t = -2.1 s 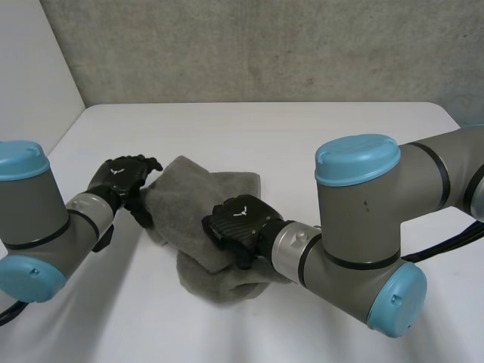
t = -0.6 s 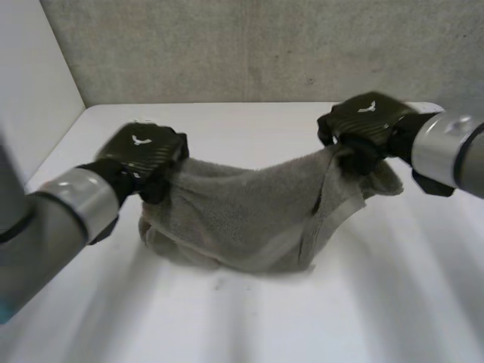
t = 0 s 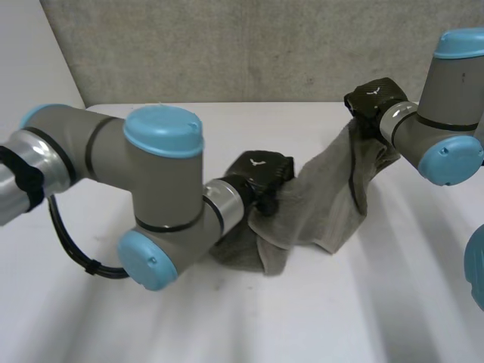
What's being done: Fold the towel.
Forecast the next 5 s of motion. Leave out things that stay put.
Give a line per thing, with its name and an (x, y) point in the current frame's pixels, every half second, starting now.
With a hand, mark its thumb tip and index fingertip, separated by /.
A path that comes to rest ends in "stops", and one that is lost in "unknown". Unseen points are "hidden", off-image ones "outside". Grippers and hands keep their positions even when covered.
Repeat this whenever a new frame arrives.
gray towel: (306, 200) (297, 223) (293, 225) (293, 225) (295, 224) (257, 224) (248, 225) (248, 225) (247, 223) (234, 211) (221, 206)
left robot hand: (268, 212)/(289, 184) (256, 215)/(281, 145) (206, 256)/(231, 185) (203, 266)/(225, 227) (188, 240)/(202, 218) (143, 219)/(156, 199) (135, 223)/(149, 203) (136, 224)/(150, 203) (137, 225)/(151, 203) (116, 205)/(132, 184) (104, 185)/(122, 165)
right robot hand: (366, 135)/(353, 117) (389, 141)/(370, 85) (371, 235)/(337, 174) (377, 247)/(350, 197) (393, 258)/(372, 226) (347, 276)/(316, 231) (324, 262)/(300, 227) (318, 248)/(304, 231) (321, 233)/(308, 220) (359, 188)/(340, 175) (396, 154)/(375, 144)

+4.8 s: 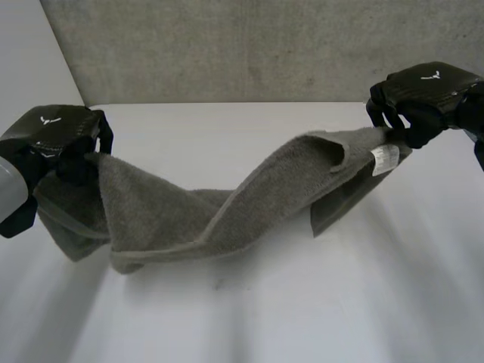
gray towel: (216, 198) (228, 217) (250, 138) (242, 121) (239, 204) (245, 228) (246, 234) (246, 234) (247, 234) (255, 223) (263, 212)
left robot hand: (85, 175)/(104, 155) (133, 198)/(148, 181) (133, 116)/(145, 98) (129, 106)/(140, 87) (134, 181)/(145, 163) (136, 200)/(153, 146) (138, 229)/(157, 160) (137, 236)/(155, 165) (135, 237)/(153, 166) (140, 257)/(164, 198) (139, 257)/(163, 206)
right robot hand: (410, 142)/(384, 131) (376, 172)/(360, 164) (370, 89)/(359, 79) (362, 80)/(349, 68) (361, 160)/(345, 150) (357, 185)/(330, 139) (318, 235)/(295, 182) (331, 224)/(318, 197) (353, 228)/(343, 210) (378, 181)/(365, 162) (397, 157)/(382, 136)

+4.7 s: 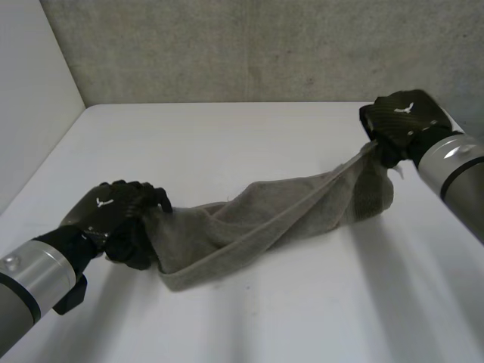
gray towel: (259, 219) (266, 208) (274, 196) (280, 194) (284, 201) (284, 201) (275, 200) (253, 209) (234, 170) (223, 131) (225, 200)
left robot hand: (142, 265)/(169, 211) (136, 252)/(160, 203) (131, 239)/(151, 194) (144, 241)/(167, 189) (174, 257)/(202, 199) (184, 252)/(202, 218) (156, 222)/(172, 202) (123, 204)/(141, 186) (119, 150)/(136, 130) (116, 138)/(133, 114) (128, 254)/(148, 230)
right robot hand: (388, 163)/(374, 142) (403, 153)/(388, 132) (417, 144)/(403, 121) (423, 143)/(408, 120) (418, 152)/(403, 130) (416, 156)/(401, 133) (420, 153)/(404, 131) (398, 160)/(382, 141) (361, 121)/(347, 106) (372, 101)/(359, 84) (376, 215)/(360, 197)

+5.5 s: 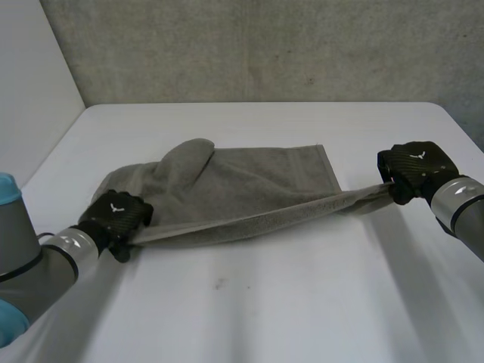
gray towel: (229, 197) (229, 198) (229, 198) (229, 198) (233, 203) (243, 218) (244, 212) (242, 198) (243, 199) (244, 201) (245, 202)
left robot hand: (123, 259)/(147, 223) (92, 230)/(111, 194) (120, 250)/(144, 200) (118, 242)/(137, 196) (84, 235)/(102, 205) (57, 251)/(83, 224) (108, 201)/(127, 180) (130, 167)/(143, 150) (138, 174)/(151, 149) (138, 192)/(153, 151) (137, 211)/(154, 153)
right robot hand: (400, 200)/(387, 181) (401, 201)/(388, 182) (397, 204)/(384, 185) (397, 205)/(384, 186) (415, 210)/(398, 190) (458, 222)/(434, 201) (411, 188)/(395, 172) (381, 164)/(370, 148) (380, 170)/(369, 154) (390, 191)/(378, 174) (400, 213)/(387, 194)

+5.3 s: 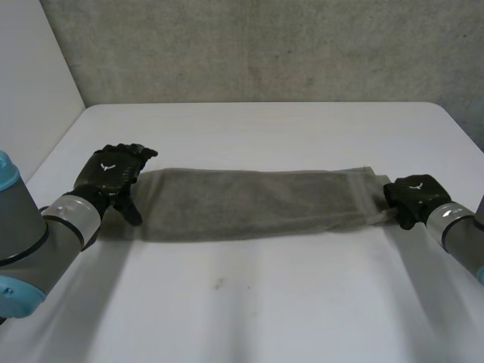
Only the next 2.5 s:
gray towel: (246, 203) (318, 214) (274, 214) (262, 217) (261, 219) (265, 223)
left robot hand: (137, 222)/(155, 154) (132, 224)/(150, 155) (130, 223)/(149, 154) (132, 224)/(150, 155) (145, 229)/(166, 158) (151, 215)/(173, 142)
right robot hand: (406, 225)/(392, 206) outside (252, 200)/(230, 174) (304, 231)/(274, 184) (338, 244)/(315, 208) (297, 229)/(280, 208)

